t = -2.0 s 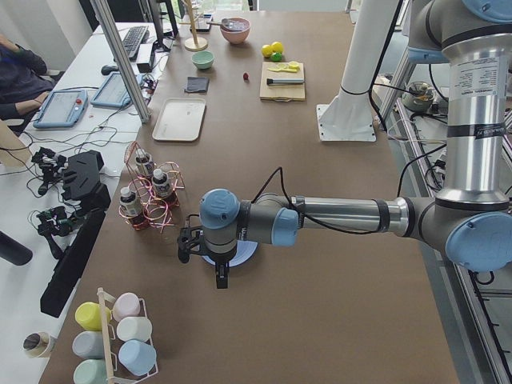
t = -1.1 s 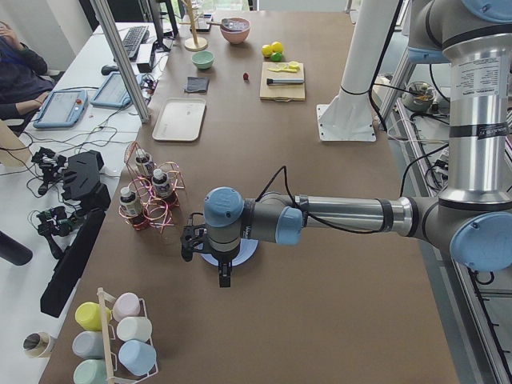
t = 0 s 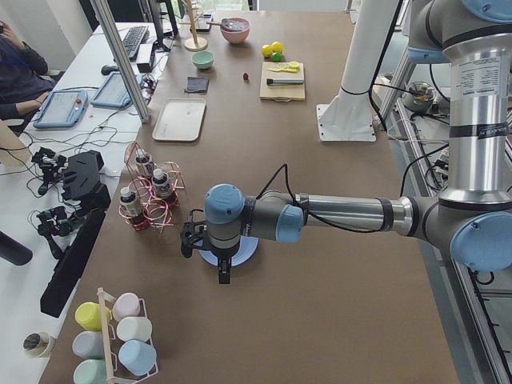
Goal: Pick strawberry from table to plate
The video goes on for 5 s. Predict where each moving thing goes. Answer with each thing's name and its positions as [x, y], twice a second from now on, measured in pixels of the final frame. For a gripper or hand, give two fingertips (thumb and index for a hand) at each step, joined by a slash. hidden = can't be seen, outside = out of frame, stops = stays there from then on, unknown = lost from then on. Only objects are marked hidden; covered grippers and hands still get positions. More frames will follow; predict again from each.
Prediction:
blue plate: [230, 239] [230, 239] [230, 239] [230, 239] [230, 239] [230, 239] [230, 239] [230, 236] [231, 227] [232, 190] [234, 154]
human hand on the left: [4, 29]/[1, 22] [5, 28]/[1, 22] [5, 28]/[1, 21] [7, 30]/[5, 23] [10, 33]/[10, 26] [14, 41]/[14, 40] [19, 51]/[20, 58] [36, 67]/[39, 72] [49, 80]/[55, 84] [48, 78]/[53, 82] [46, 76]/[52, 80]
human hand on the right: [43, 96]/[48, 94] [43, 96]/[48, 94] [43, 96]/[48, 94] [43, 96]/[48, 93] [43, 95]/[48, 93] [41, 87]/[47, 88] [38, 77]/[45, 82] outside outside outside outside
robot's left gripper: [225, 278]/[226, 249] [221, 274]/[223, 245] [203, 262]/[210, 234] [200, 270]/[209, 243] [210, 280]/[216, 254] [216, 277]/[221, 254] [220, 273]/[224, 257] [221, 272]/[225, 260] [221, 257]/[221, 256] [220, 214]/[220, 213] [228, 169]/[228, 168]
robot's right gripper: [253, 11]/[253, 4] [253, 12]/[252, 5] [244, 10]/[242, 4] [240, 22]/[237, 16] [240, 34]/[237, 28] [240, 37]/[238, 30] stops

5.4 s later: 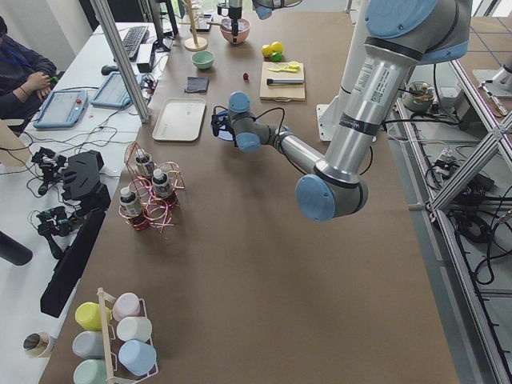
robot's left gripper: [234, 145]/[234, 144] [244, 135]/[244, 134] [243, 136]/[243, 131] [235, 144]/[235, 128] [228, 153]/[229, 135] [226, 153]/[227, 134] [226, 152]/[227, 134] [226, 151]/[227, 133] [226, 151]/[227, 133] [225, 159]/[226, 140] [209, 197]/[213, 176]
robot's right gripper: [236, 43]/[235, 36] [236, 46]/[235, 39] [235, 48]/[234, 41] [235, 53]/[234, 46] [237, 66]/[238, 58] [242, 74]/[243, 66] [245, 79]/[246, 71] [247, 81]/[247, 73] [248, 81]/[248, 78] [244, 83]/[245, 80] [248, 94]/[249, 91]

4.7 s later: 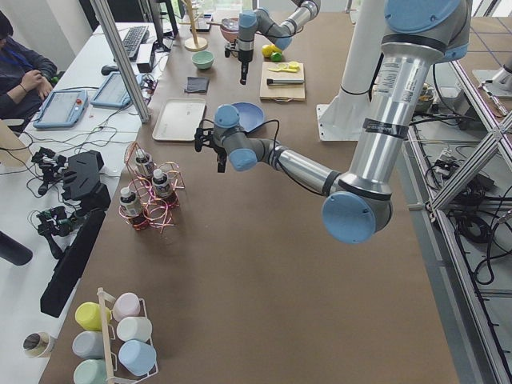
robot's left gripper: [219, 174]/[221, 155] [201, 216]/[207, 194] [194, 251]/[201, 225] [199, 270]/[207, 242] [199, 271]/[207, 243] [199, 271]/[207, 243] stops
robot's right gripper: [245, 87]/[245, 84] [250, 100]/[251, 97] [251, 113]/[252, 109] [246, 119]/[247, 115] [238, 120]/[238, 116] [239, 122]/[240, 118] [241, 123]/[242, 119] [240, 123]/[241, 114] [226, 105]/[229, 94] [219, 62]/[219, 52] [228, 23]/[225, 13]

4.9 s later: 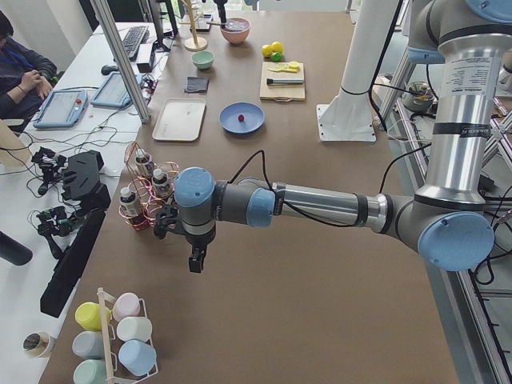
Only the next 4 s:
robot's right gripper: [224, 32]/[222, 22] [239, 11]/[236, 2] [253, 5]/outside stops

